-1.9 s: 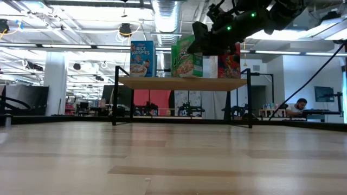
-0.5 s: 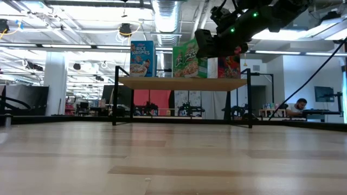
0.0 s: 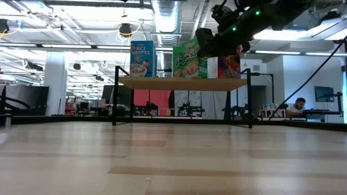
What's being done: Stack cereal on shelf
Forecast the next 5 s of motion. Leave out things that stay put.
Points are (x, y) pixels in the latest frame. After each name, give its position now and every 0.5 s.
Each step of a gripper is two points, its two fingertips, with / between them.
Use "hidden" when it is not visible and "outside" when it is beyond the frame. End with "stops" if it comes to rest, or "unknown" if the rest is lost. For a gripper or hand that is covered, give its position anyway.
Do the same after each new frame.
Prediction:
robot's right gripper: (198, 57)/(211, 57) (199, 54)/(211, 54) (192, 53)/(204, 57) (189, 54)/(200, 59) (192, 54)/(204, 58) (184, 46)/(194, 50) (185, 50)/(195, 53) (190, 53)/(201, 54) (192, 52)/(204, 53) (200, 48)/(213, 48) (197, 52)/(210, 53)

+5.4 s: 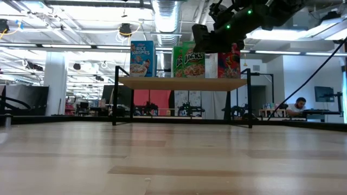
green Apple Jacks cereal box: (194, 60) (190, 60) (188, 59) stops
robot's right gripper: (196, 52)/(208, 53) (194, 51)/(206, 53) (192, 50)/(203, 53) (190, 49)/(201, 52) (191, 49)/(202, 52) (192, 44)/(203, 46) (185, 46)/(194, 47) (186, 48)/(195, 49) (187, 49)/(197, 49) (188, 49)/(197, 49) (195, 3)/(202, 10)

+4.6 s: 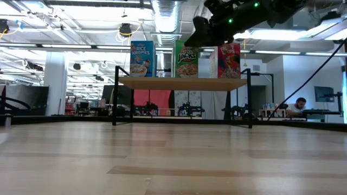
robot's left gripper: outside outside outside (79, 8)/outside (73, 34)/(48, 16) (79, 51)/(64, 42) (80, 53)/(68, 43) (80, 53)/(66, 43) (74, 48)/(52, 38) stops
robot's right gripper: (187, 47)/(197, 48) outside outside outside (271, 22)/(264, 38) (271, 28)/(265, 43) (284, 10)/(276, 24) (309, 25)/(291, 41) (305, 33)/(290, 48) stops

